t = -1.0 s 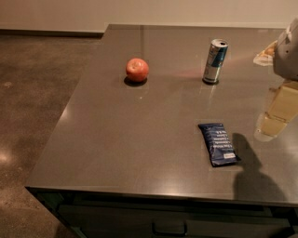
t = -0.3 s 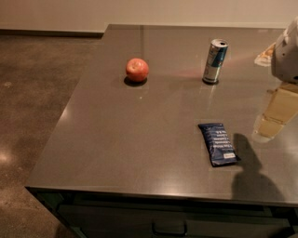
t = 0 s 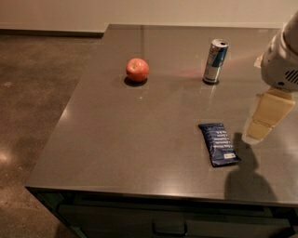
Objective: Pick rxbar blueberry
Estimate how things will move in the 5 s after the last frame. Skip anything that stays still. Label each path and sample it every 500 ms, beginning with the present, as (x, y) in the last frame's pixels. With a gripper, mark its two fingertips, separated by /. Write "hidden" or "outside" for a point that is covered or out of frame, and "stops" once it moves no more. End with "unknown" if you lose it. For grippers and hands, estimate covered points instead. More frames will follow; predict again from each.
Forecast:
blue snack bar: (219, 145) (219, 145) (219, 145) (219, 145) (219, 145) (219, 145) (219, 145) (217, 142) (216, 138) (211, 129) (205, 116)
robot gripper: (249, 141)/(256, 65) (235, 144)/(254, 73) (220, 149)/(251, 88) (211, 155)/(248, 105) (204, 159)/(245, 117) (198, 162)/(240, 130) (197, 164)/(236, 137) (209, 155)/(230, 139) (216, 146)/(225, 137) (215, 134)/(221, 128) (212, 121)/(217, 116)

